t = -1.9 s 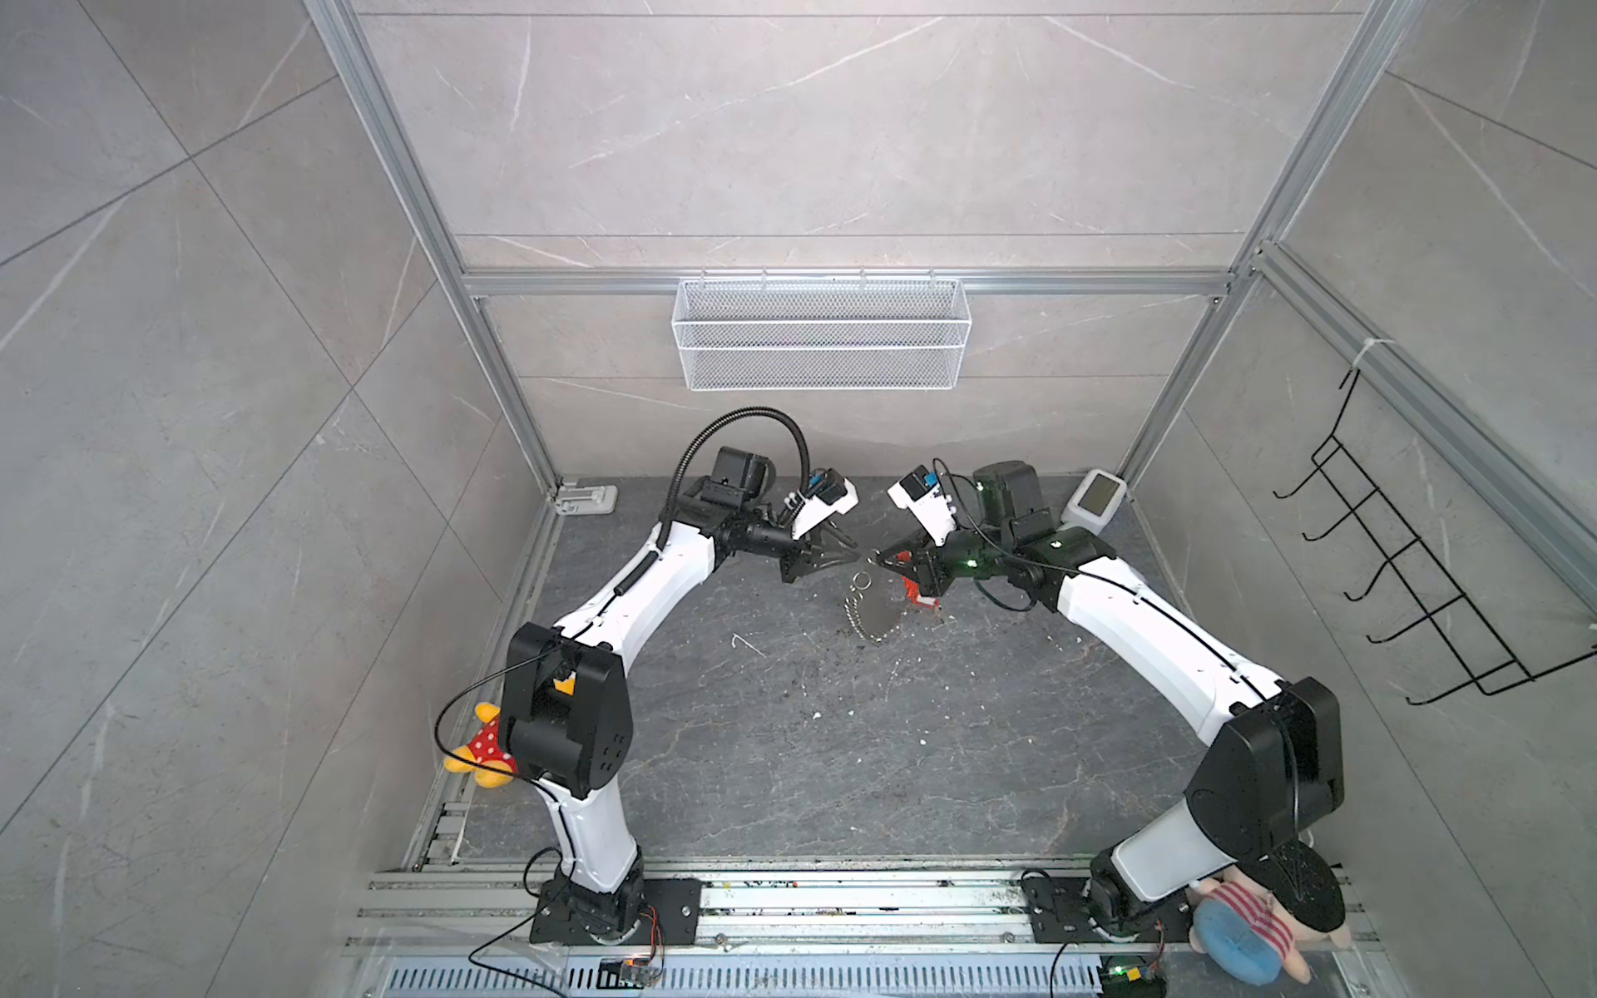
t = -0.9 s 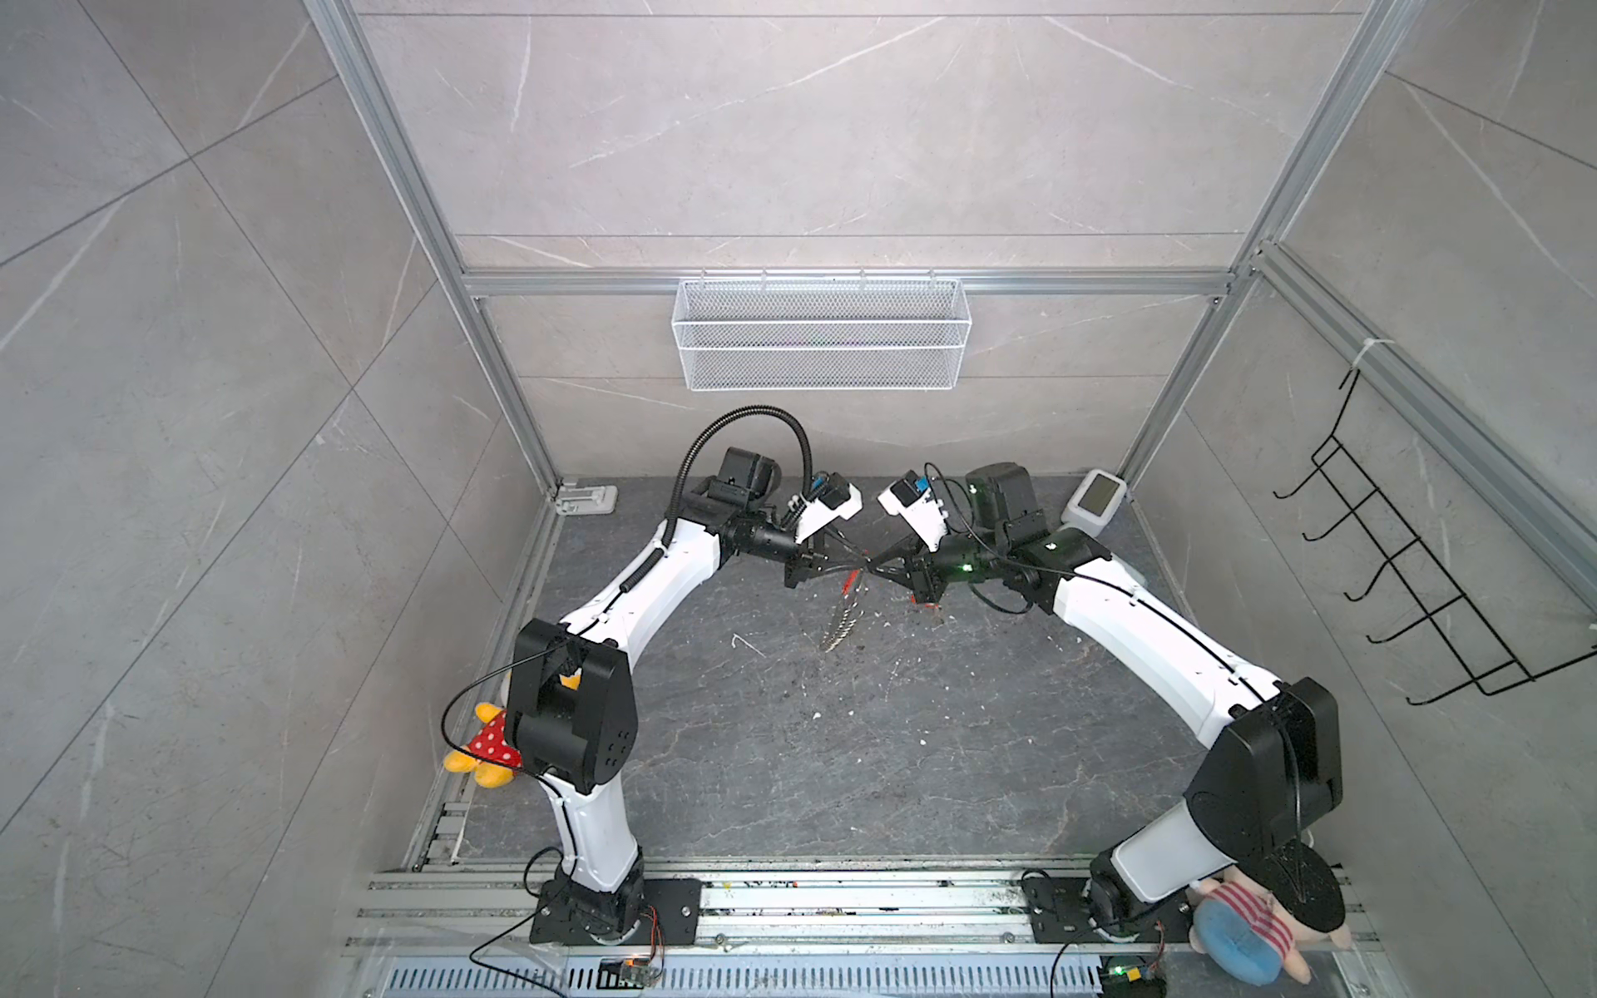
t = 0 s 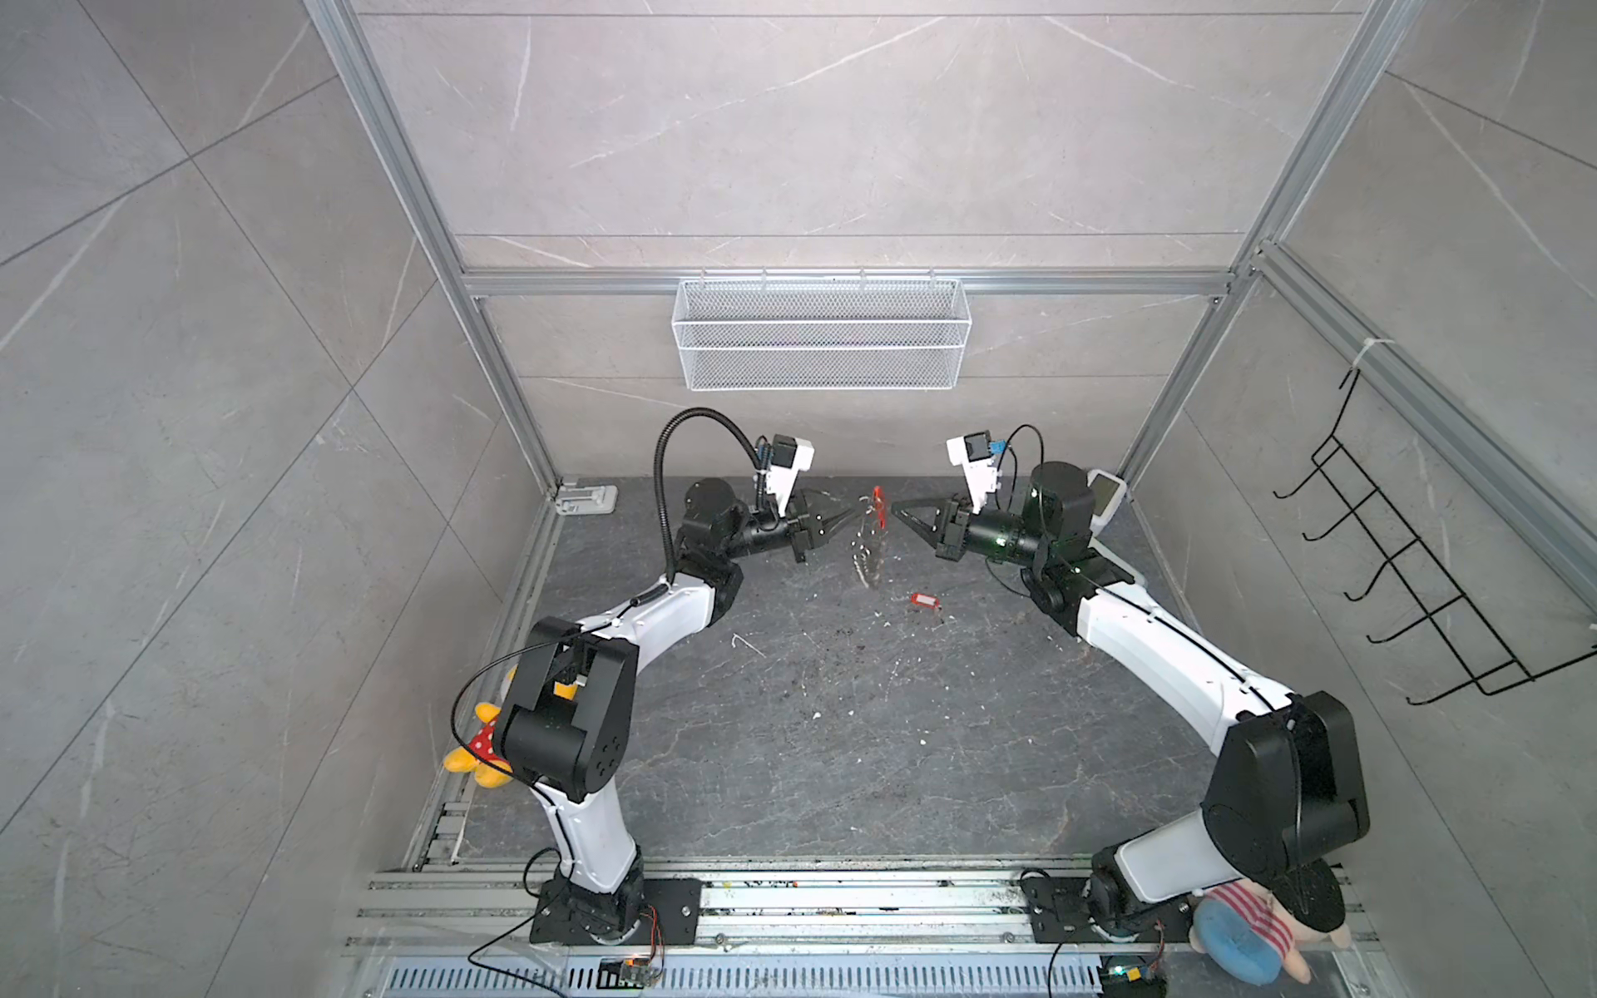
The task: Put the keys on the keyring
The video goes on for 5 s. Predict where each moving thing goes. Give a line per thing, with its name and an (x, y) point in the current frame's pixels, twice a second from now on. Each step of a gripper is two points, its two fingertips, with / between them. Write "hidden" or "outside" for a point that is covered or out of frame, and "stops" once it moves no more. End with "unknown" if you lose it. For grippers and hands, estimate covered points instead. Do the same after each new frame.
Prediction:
large metal keyring: (868, 544) (846, 541) (871, 519) (863, 525) (863, 530) (868, 521) (866, 518) (864, 516) (865, 522) (870, 545) (841, 579)
red-tagged key: (878, 504) (843, 516) (848, 467) (852, 479) (853, 500) (856, 487) (857, 482) (858, 477) (863, 479) (875, 495) (876, 559)
robot's left gripper: (863, 507)/(863, 507) (862, 478)/(862, 478) (859, 478)/(859, 478) (861, 479)/(861, 479) (863, 479)/(863, 479) (859, 473)/(859, 473) (861, 474)/(861, 474) (861, 474)/(861, 474) (861, 472)/(861, 472) (827, 490)/(831, 497) (852, 538)/(853, 551)
robot's right gripper: (893, 507)/(893, 507) (848, 498)/(848, 498) (886, 493)/(886, 493) (872, 483)/(873, 482) (872, 484)/(874, 482) (873, 480)/(875, 476) (870, 473)/(872, 470) (868, 474)/(869, 472) (863, 470)/(863, 470) (878, 501)/(878, 501) (863, 529)/(863, 529)

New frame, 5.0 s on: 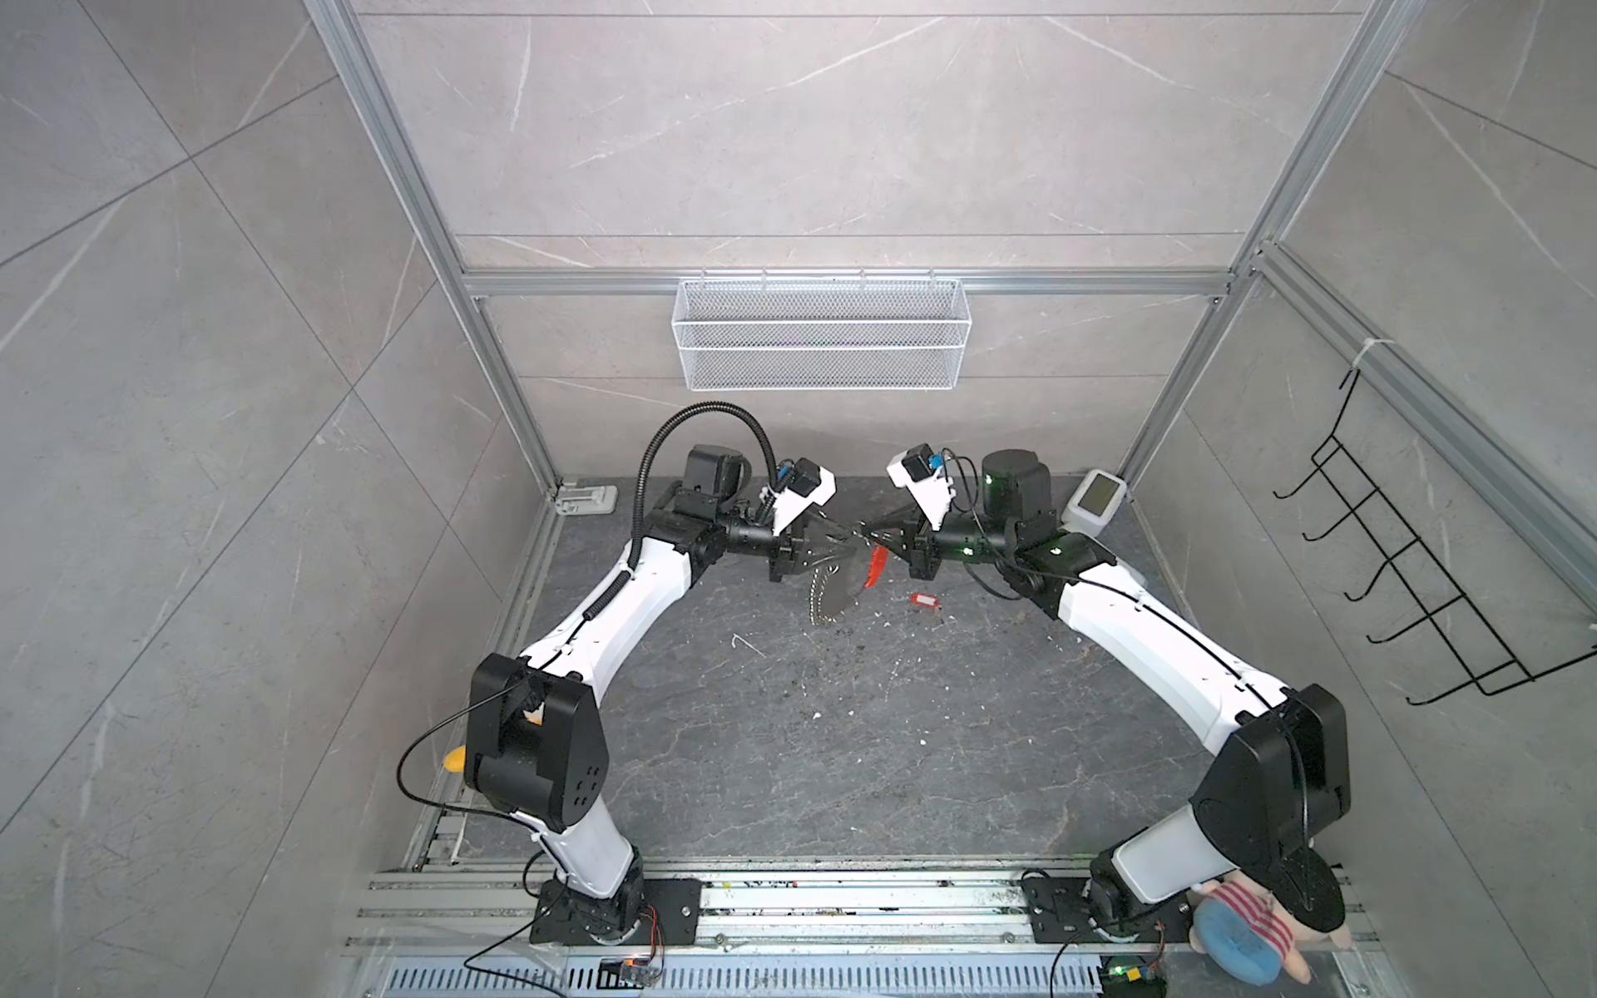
red-tagged key: (876, 564) (858, 531) (848, 544) (856, 559) (843, 533) (840, 540) (830, 538) (831, 529) (821, 554) (810, 549) (811, 536)
robot's left gripper: (852, 539)/(853, 552) (838, 532)/(840, 545) (842, 529)/(843, 538) (844, 533)/(844, 541) (842, 535)/(842, 535) (844, 520)/(844, 520) (841, 524)/(841, 524) stops
robot's right gripper: (863, 529)/(863, 529) (860, 533)/(860, 533) (848, 541)/(848, 541) (848, 536)/(848, 536) (847, 532)/(847, 532) (896, 495)/(904, 491) (927, 547)/(939, 548) (929, 608)/(945, 608) stops

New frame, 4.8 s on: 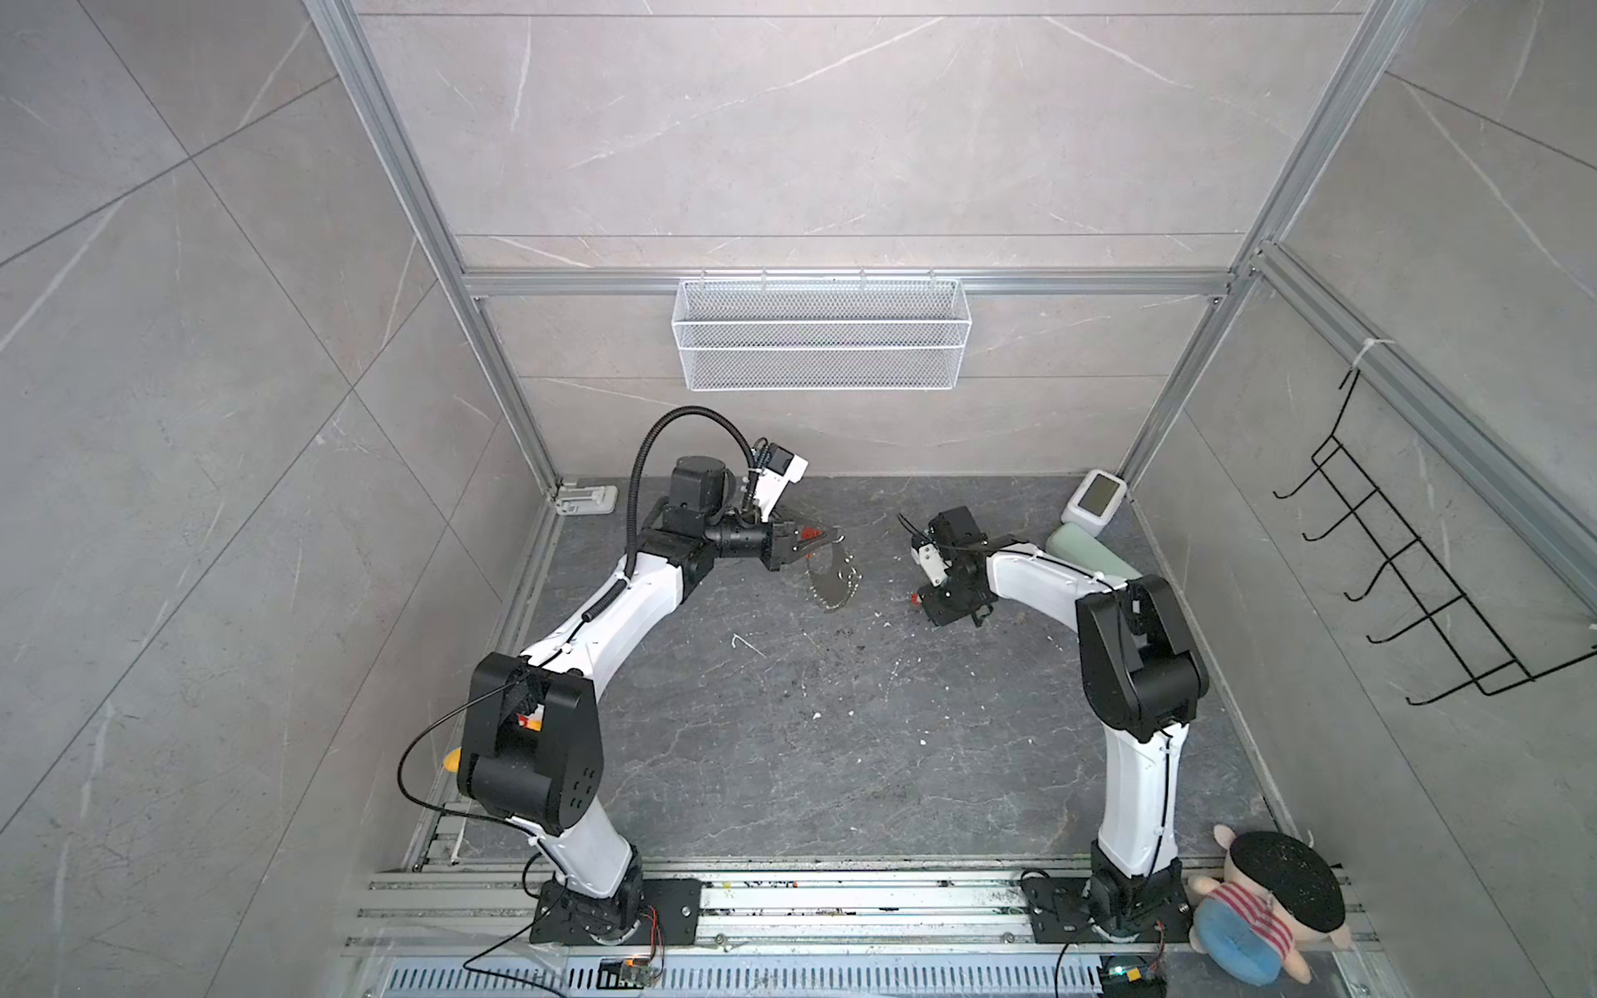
robot's right gripper: (933, 613)/(945, 608) (933, 607)/(938, 605) (932, 608)/(932, 608) (938, 576)/(940, 575) (921, 596)/(939, 592) (921, 598)/(935, 595) (923, 596)/(936, 593) (930, 599)/(934, 598) (934, 598)/(934, 598) (948, 596)/(948, 596) (944, 621)/(955, 621)

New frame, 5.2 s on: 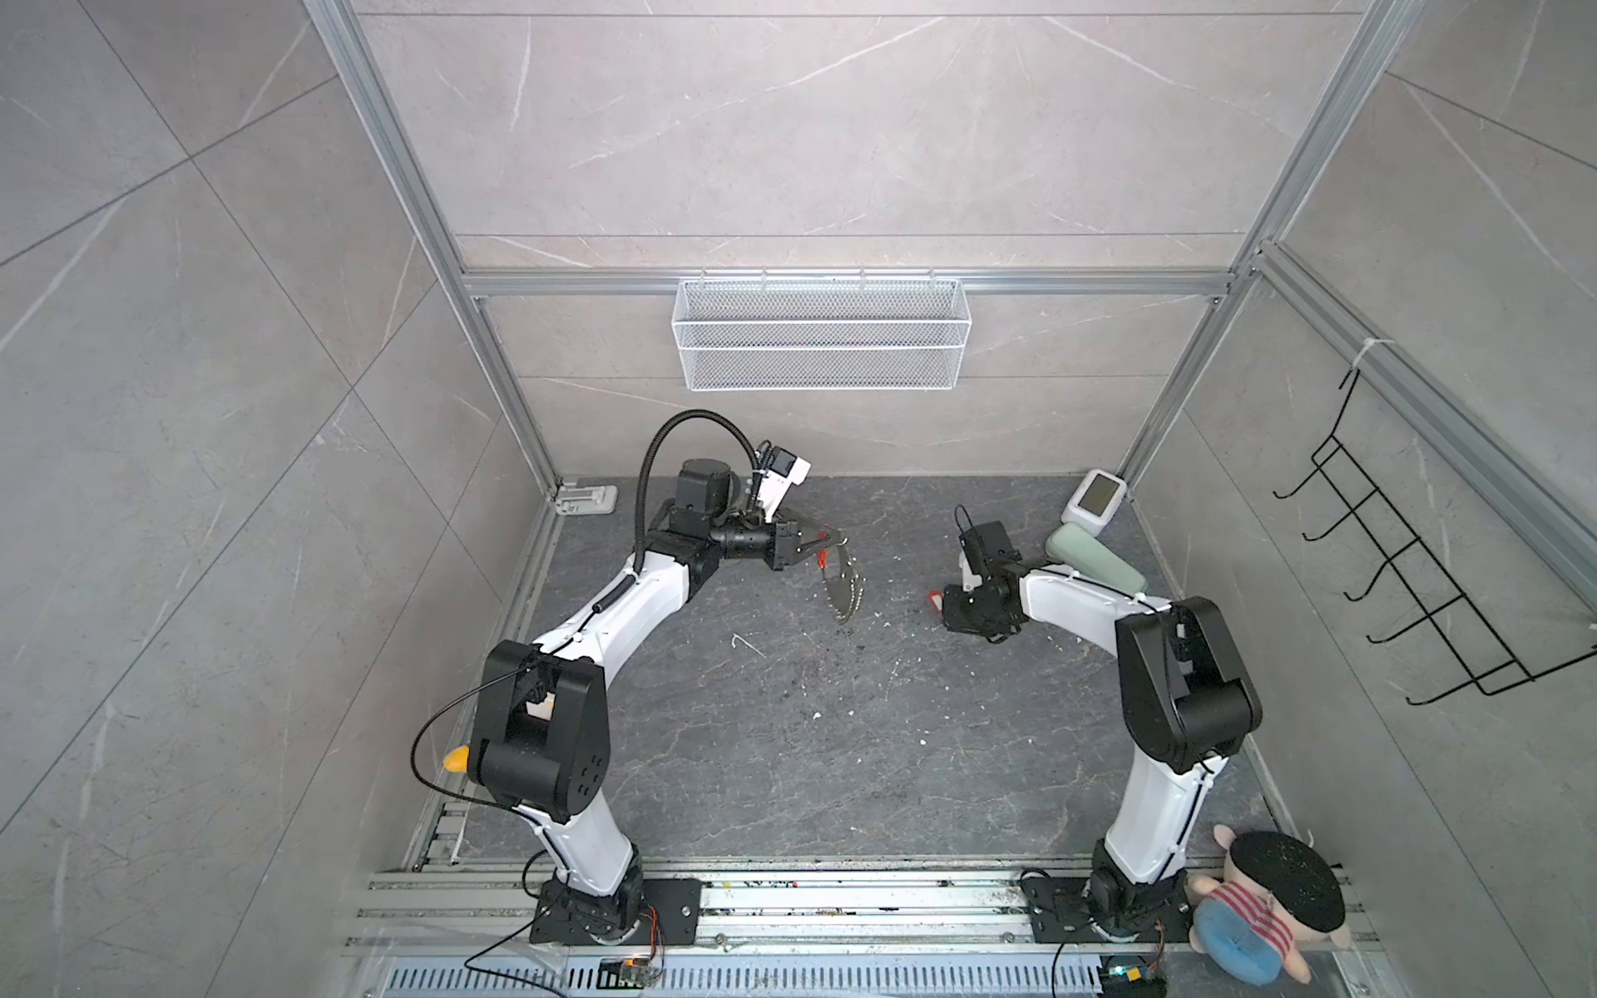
red-tagged key: (821, 554) (821, 554) (818, 554) (814, 551) (810, 548) (817, 529) (827, 516) (837, 526) (841, 539) stops
red-tagged key: (938, 601) (938, 601) (938, 601) (942, 578) (947, 556) (926, 548) (883, 547) (855, 534) stops
robot's left gripper: (838, 537)/(838, 537) (838, 538)/(838, 538) (838, 538)/(838, 538) (837, 539)/(837, 539) (831, 541)/(831, 541) (836, 495)/(836, 495) (835, 513)/(835, 513) (844, 509)/(844, 509) stops
robot's right gripper: (946, 621)/(962, 623) (941, 610)/(956, 613) (942, 612)/(951, 614) (945, 610)/(945, 611) (952, 563)/(952, 563) (922, 526)/(922, 526) (892, 528)/(892, 528) (863, 522)/(863, 522) stops

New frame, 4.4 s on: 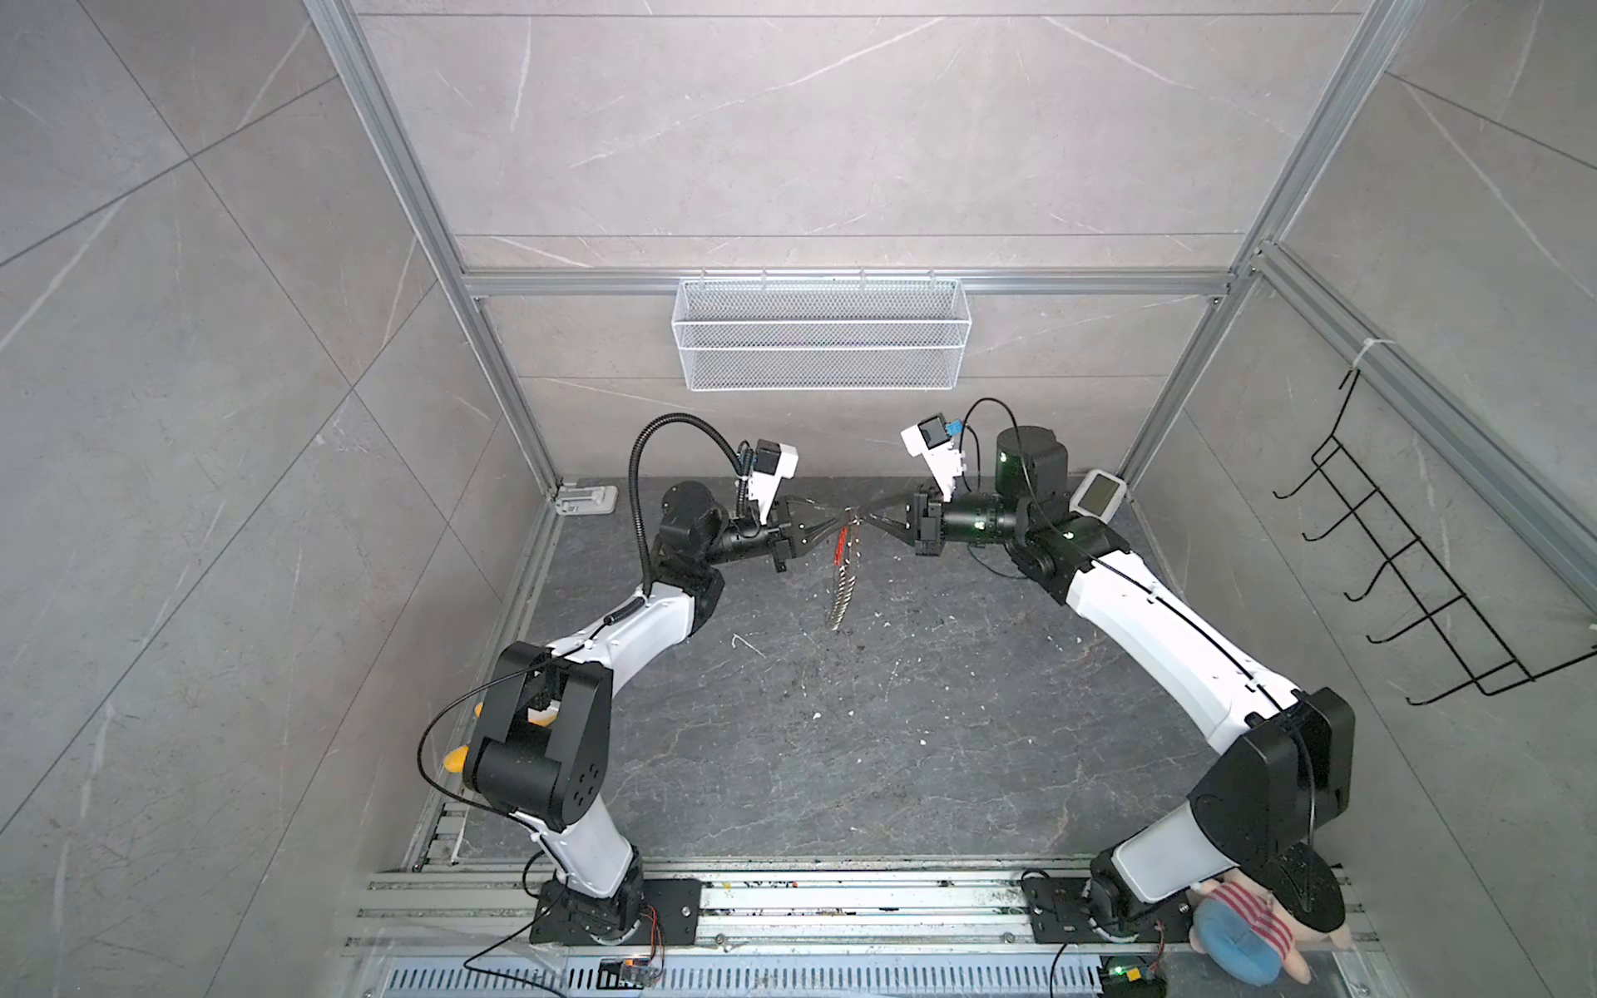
red-tagged key: (841, 541) (845, 543) (848, 545) (851, 541) (843, 556) (823, 571) (830, 540) (843, 547) stops
robot's left gripper: (848, 516)/(848, 516) (848, 520)/(848, 520) (848, 523)/(848, 523) (849, 522)/(849, 522) (850, 535)/(850, 535) (844, 551)/(844, 551) stops

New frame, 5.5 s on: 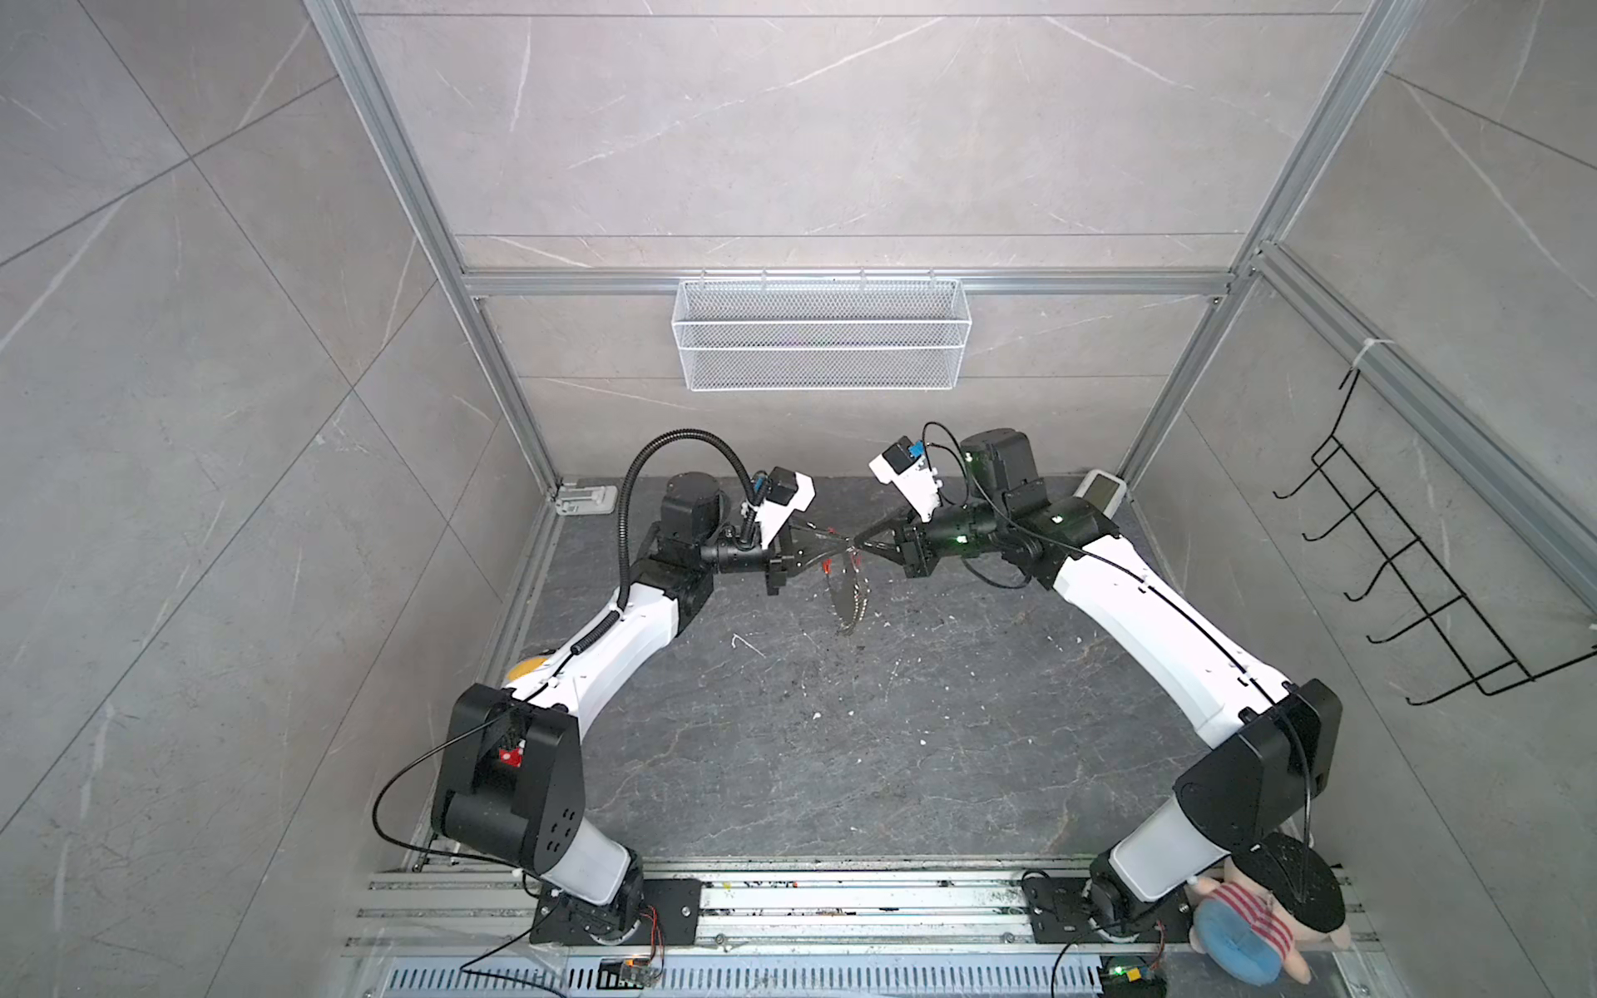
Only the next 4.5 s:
large metal keyring: (846, 589) (849, 578) (851, 562) (855, 563) (856, 554) (856, 558) (856, 566) (862, 570) (845, 585) (827, 601)
red-tagged key: (826, 564) (823, 560) (832, 538) (839, 536) (835, 530) (844, 535) (858, 543) (860, 562) (853, 570) (845, 577)
red-tagged key: (851, 551) (852, 539) (845, 512) (845, 526) (860, 523) (866, 530) (869, 540) (875, 530) (863, 552) (851, 574)
robot's left gripper: (846, 545)/(846, 545) (848, 539)/(848, 539) (848, 520)/(848, 520) (850, 509)/(850, 509) (852, 503)/(852, 503) (851, 503)/(851, 503) (849, 501)/(851, 511) (831, 517)/(836, 534) (833, 539)/(836, 556) (839, 543)/(840, 548)
robot's right gripper: (859, 541)/(859, 541) (865, 539)/(865, 539) (860, 529)/(861, 528) (884, 513)/(893, 506) (861, 512)/(869, 503) (852, 510)/(854, 508) (854, 515)/(854, 515) (857, 543)/(857, 543) (846, 555)/(846, 555) (845, 555)/(845, 555)

